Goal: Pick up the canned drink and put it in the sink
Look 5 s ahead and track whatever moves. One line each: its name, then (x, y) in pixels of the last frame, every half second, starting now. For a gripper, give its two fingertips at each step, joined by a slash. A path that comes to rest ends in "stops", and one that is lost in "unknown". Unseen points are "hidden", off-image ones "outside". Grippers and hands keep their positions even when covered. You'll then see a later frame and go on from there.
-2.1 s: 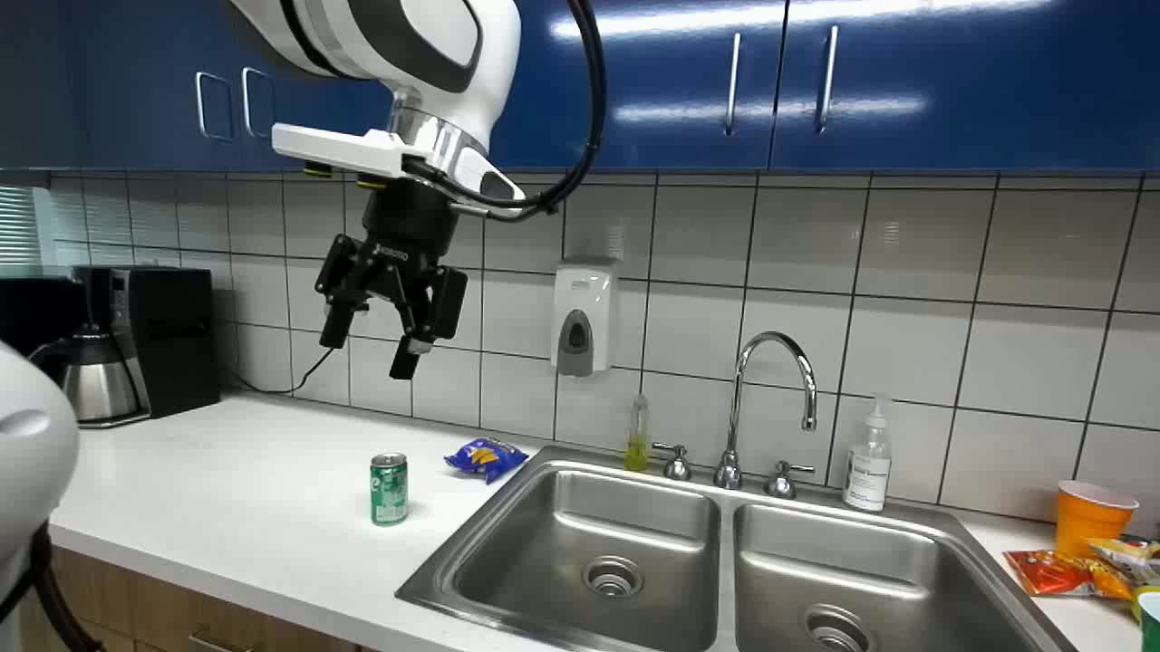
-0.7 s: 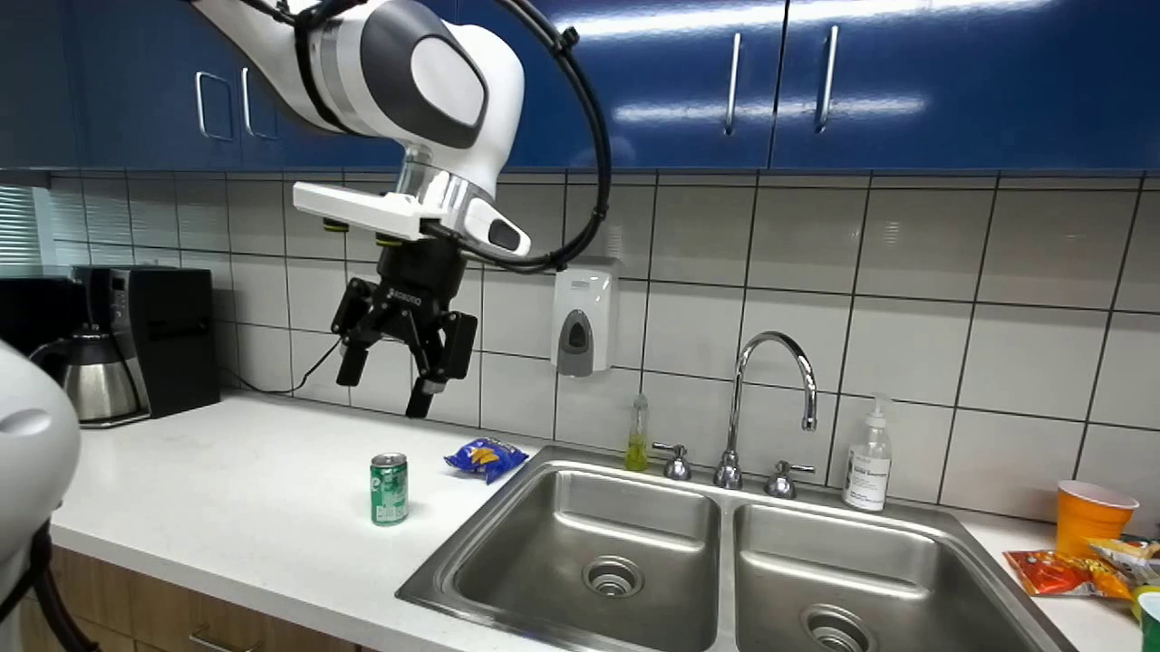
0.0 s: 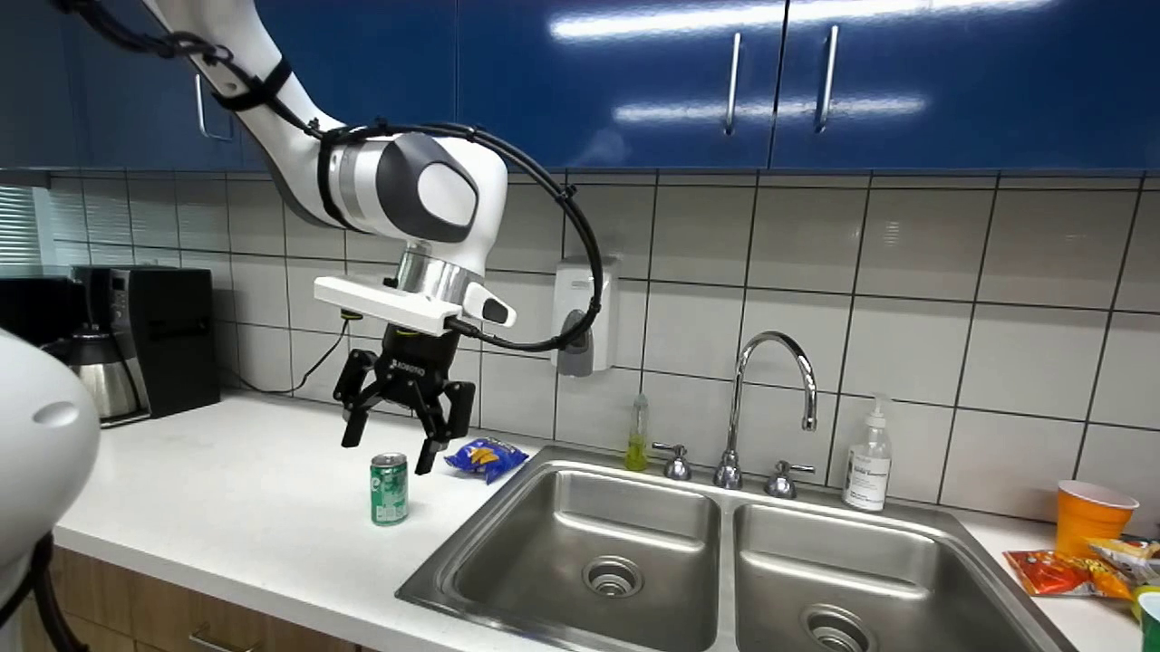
gripper: (423, 472)/(353, 448) (409, 464)/(340, 446) (409, 460)/(342, 446) (410, 465)/(345, 453) (409, 466)/(346, 454) (403, 478)/(341, 467) (404, 477)/(341, 467) (407, 490)/(344, 481) (417, 490)/(356, 485) stops

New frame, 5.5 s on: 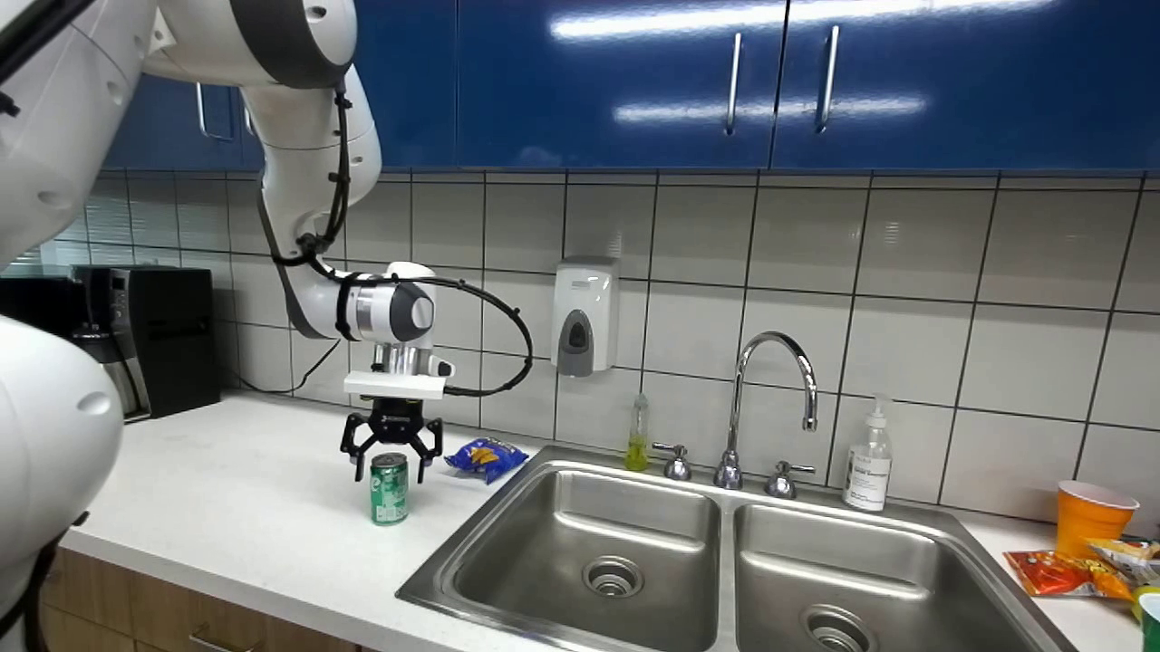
green soda can: (388, 489) (390, 489) (391, 488) (392, 486) (393, 485) (399, 475) (401, 465) (402, 457) (393, 451) (378, 445) (366, 442)
gripper: (419, 481)/(362, 481) (414, 485)/(368, 485) (411, 486)/(374, 486) (411, 486)/(374, 486) (413, 484)/(376, 483) (417, 473)/(381, 473) (419, 465)/(384, 465) (420, 457)/(385, 457) (412, 453)/(375, 453) (397, 447)/(359, 445) (387, 444)/(347, 441)

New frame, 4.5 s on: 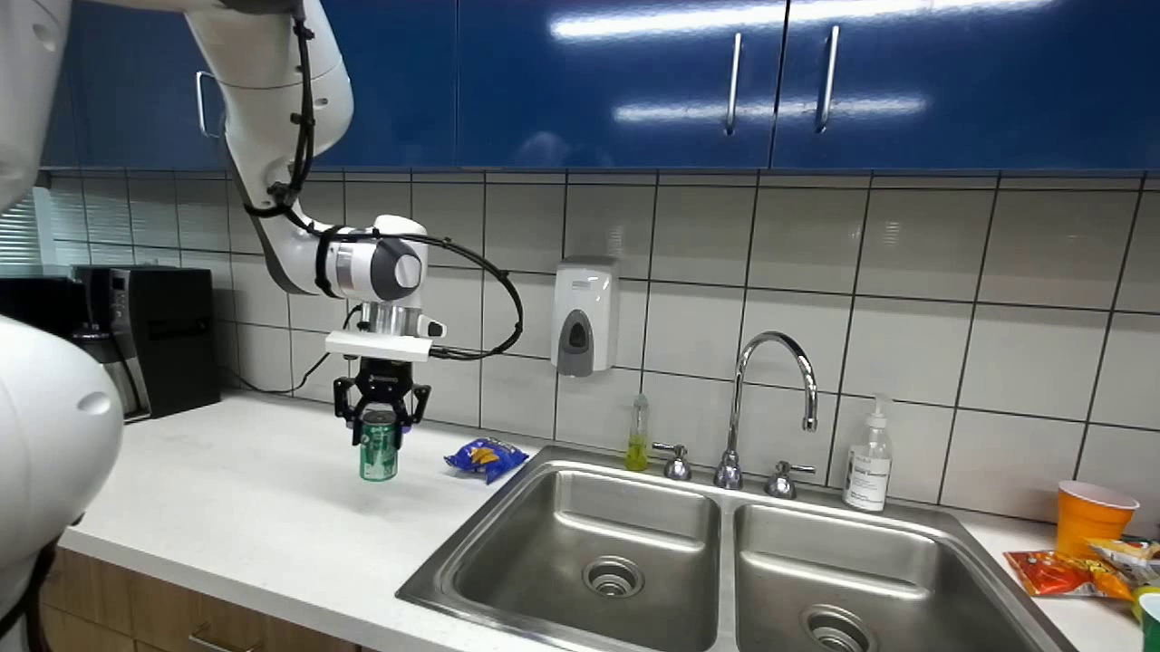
green soda can: (379, 446) (367, 442) (366, 445) (378, 456) (396, 474) (420, 491) (446, 505) (471, 525) (505, 539) (532, 544) (549, 548)
gripper: (397, 447)/(359, 445) (387, 444)/(348, 441) (386, 447)/(345, 444) (397, 457)/(356, 453) (414, 479)/(373, 473) (439, 495)/(397, 488) (463, 507)/(422, 500) (488, 528)/(446, 520) (523, 544)/(482, 535) (550, 550)/(511, 541) (566, 554)/(529, 547)

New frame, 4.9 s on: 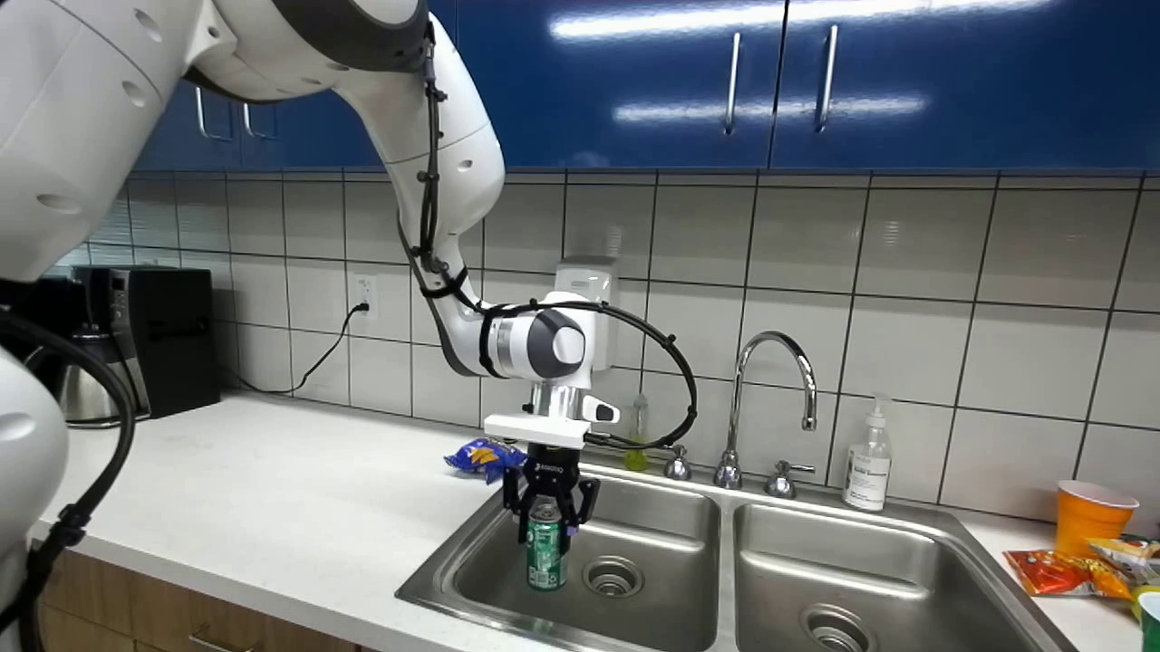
green soda can: (547, 545) (555, 554) (563, 563) (569, 573) (568, 584) (567, 591) stops
gripper: (563, 552)/(525, 545) (576, 562)/(539, 555) (585, 569)/(549, 562) (582, 578)/(547, 572) (581, 594)/(546, 587) (581, 603)/(546, 596) (586, 600)/(544, 592) (590, 598)/(537, 587) (587, 589)/(535, 579) (587, 578)/(534, 567) (592, 547)/(540, 537)

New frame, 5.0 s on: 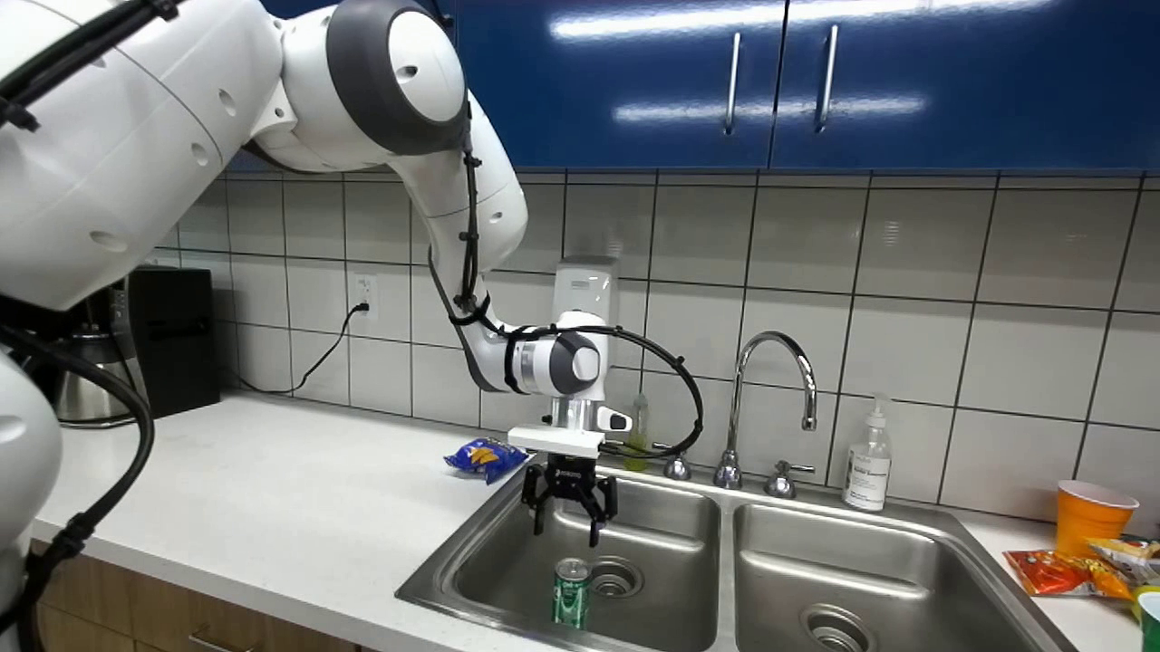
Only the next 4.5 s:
gripper: (592, 547)/(540, 537) (588, 524)/(536, 515) (561, 497)/(507, 488) (528, 488)/(473, 478) (496, 486)/(437, 476) (470, 477)/(409, 467) (451, 471)/(389, 461) (432, 461)/(369, 453) (421, 448)/(358, 442) (420, 446)/(356, 440)

